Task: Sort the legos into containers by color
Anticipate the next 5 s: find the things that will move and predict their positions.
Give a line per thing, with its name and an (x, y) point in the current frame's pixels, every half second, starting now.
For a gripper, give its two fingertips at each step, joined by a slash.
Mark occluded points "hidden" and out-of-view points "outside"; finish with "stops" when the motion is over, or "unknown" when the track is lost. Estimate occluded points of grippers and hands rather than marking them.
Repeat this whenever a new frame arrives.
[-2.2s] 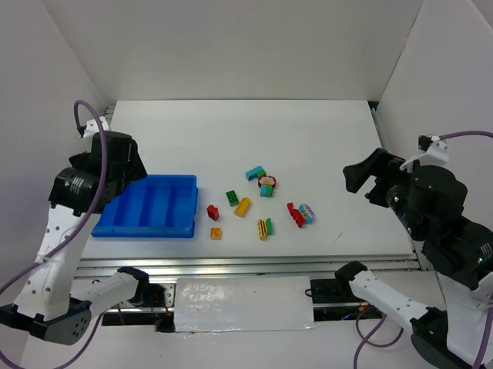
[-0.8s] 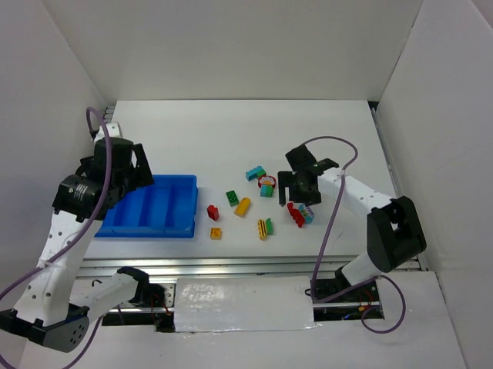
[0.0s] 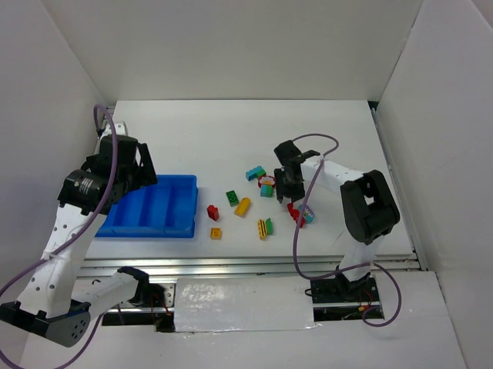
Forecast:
small red lego: (290, 208) (290, 210) (290, 210) (288, 208) (264, 199) (207, 188) (180, 204) (183, 222) stops
robot's left gripper: (117, 181)/(149, 174) (117, 181)/(149, 173) (117, 181)/(149, 174) (116, 182)/(148, 174) (114, 184)/(145, 176) (108, 185)/(139, 172) (107, 182)/(138, 168) (130, 186)/(160, 180) (195, 197)/(219, 205) (208, 202)/(227, 211) (209, 210)/(221, 215)
robot's right gripper: (281, 202)/(292, 201) (282, 205)/(296, 205) (286, 210)/(298, 210) (287, 209)/(292, 210) (279, 196)/(284, 197) (197, 185)/(202, 185) (173, 191)/(183, 192) (195, 177)/(212, 180) (294, 180)/(316, 190) (300, 194)/(322, 204) (298, 196)/(320, 205)

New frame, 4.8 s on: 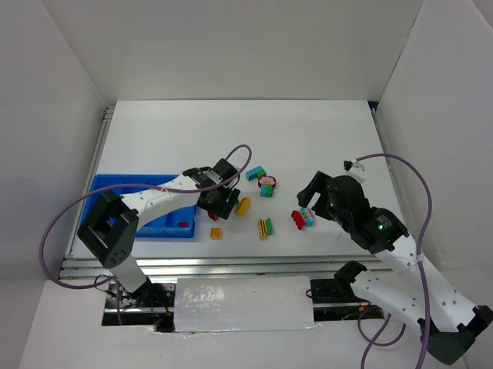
red lego brick: (213, 212) (214, 203) hidden (173, 187) (177, 196) (181, 206) stops
long curved red lego: (298, 220) (298, 220) (298, 220) (298, 220) (298, 220) (298, 220) (298, 220) (284, 219) (264, 218) (259, 210) (257, 213)
teal oval printed lego: (307, 216) (307, 216) (307, 216) (307, 216) (307, 216) (307, 216) (307, 216) (293, 213) (274, 210) (271, 202) (269, 203)
robot's left gripper: (205, 207)/(224, 216) (210, 208)/(219, 213) (166, 157)/(178, 156) (164, 182)/(176, 181) (160, 186)/(187, 186) (164, 169)/(192, 169) (181, 179)/(207, 183) (180, 178)/(206, 181) (216, 177)/(238, 172) (251, 197)/(269, 195) (259, 204)/(268, 203)
robot's right gripper: (299, 194)/(322, 204) (298, 196)/(320, 205) (296, 196)/(319, 205) (292, 196)/(315, 204) (285, 194)/(309, 202) (290, 205)/(316, 210) (291, 214)/(316, 216) (287, 216)/(308, 218) (254, 214)/(271, 208) (252, 205)/(268, 196) (249, 210)/(265, 199)

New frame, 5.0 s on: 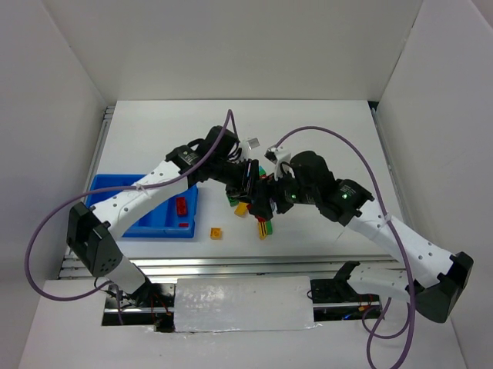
long curved red lego: (257, 213) (254, 211) (249, 218) (250, 221) (250, 217) (251, 207) (241, 197) (180, 187) (178, 196) (182, 204) (182, 204)
teal oval printed lego: (269, 204) (264, 198) (260, 207) (261, 210) (261, 206) (262, 198) (271, 189) (279, 182) (275, 185) (260, 187) (243, 188)
robot's left gripper: (259, 204)/(268, 203) (255, 197)/(264, 197) (256, 204)/(259, 209) (259, 207)/(260, 212) (255, 198)/(262, 211) (251, 197)/(257, 208) (244, 194)/(248, 200) (175, 187)/(186, 186) (167, 194)/(184, 192) (188, 173)/(210, 172) (235, 185)/(240, 190)
robot's right gripper: (249, 210)/(265, 199) (266, 207)/(281, 193) (272, 210)/(275, 197) (261, 213)/(261, 208) (261, 210)/(261, 205) (264, 201)/(265, 195) (272, 194)/(273, 189) (278, 185)/(282, 182) (275, 188)/(279, 186) (260, 190)/(264, 189) (245, 191)/(245, 188)

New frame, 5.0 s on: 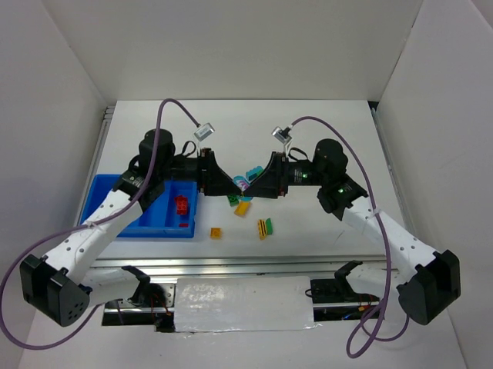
teal oval printed lego: (243, 188) (237, 178) (161, 180) (154, 199) (156, 216) stops
teal square lego: hidden hidden hidden hidden (265, 191) (265, 191) (266, 192) (249, 190) (243, 192) stops
robot's left gripper: (237, 185)/(241, 190) (234, 175)/(237, 177) (153, 182)/(164, 179) (140, 198)/(161, 192) (138, 183)/(165, 174) (139, 182)/(167, 173) (144, 183)/(171, 175) (186, 181)/(208, 175) (234, 187)/(250, 182) (244, 187)/(249, 186) (244, 193)/(253, 190)
robot's right gripper: (244, 192)/(244, 189) (240, 192)/(244, 186) (246, 193)/(261, 190) (249, 197)/(265, 194) (259, 191)/(283, 195) (259, 188)/(282, 190) (265, 195)/(277, 195) (245, 194)/(257, 191) (240, 199)/(249, 194) stops

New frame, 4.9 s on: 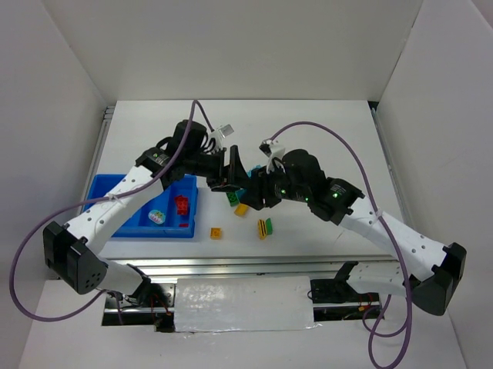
teal square lego: (241, 194) hidden (243, 194) (242, 200) (241, 201) (241, 200) (241, 200) (238, 199) (218, 190) (177, 192) (162, 195)
robot's left gripper: (241, 192)/(254, 188) (247, 190)/(254, 187) (246, 190)/(252, 191) (246, 194)/(249, 198) (245, 195)/(247, 199) (247, 192)/(248, 197) (246, 192)/(247, 196) (244, 192)/(246, 198) (232, 191)/(235, 196) (160, 187)/(171, 184) (147, 198)/(164, 192)
robot's right gripper: (241, 198)/(251, 193) (242, 194)/(253, 189) (256, 192)/(269, 182) (255, 198)/(254, 190) (250, 200)/(248, 194) (247, 201)/(246, 197) (247, 200)/(246, 196) (252, 196)/(251, 191) (254, 192)/(255, 188) (257, 192)/(260, 189) (258, 194)/(261, 190)

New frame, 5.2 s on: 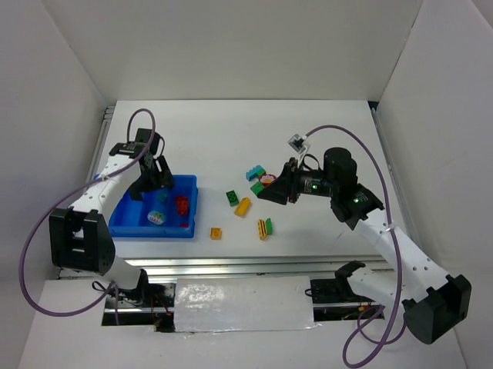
bright green square lego: (257, 188) (250, 190) (246, 193) (246, 191) (247, 189) (190, 187) (122, 196) (129, 197) hidden (131, 197) (131, 197)
robot's left gripper: (143, 199)/(167, 190) (191, 164)/(209, 164) (233, 182)/(236, 189) (242, 192)/(244, 198) (243, 189)/(245, 192) (136, 173)/(146, 167) (115, 200)/(126, 192) (135, 174)/(159, 161) (211, 185)/(234, 179) (221, 194)/(238, 189) (226, 200)/(235, 198)
robot's right gripper: (258, 194)/(261, 190) (250, 193)/(253, 190) (248, 199)/(249, 195) (248, 199)/(247, 195) (247, 206)/(245, 195) (252, 195)/(266, 191) (254, 200)/(270, 196) (256, 198)/(274, 196) (282, 185)/(304, 194) (284, 191)/(307, 199) (280, 194)/(302, 202)

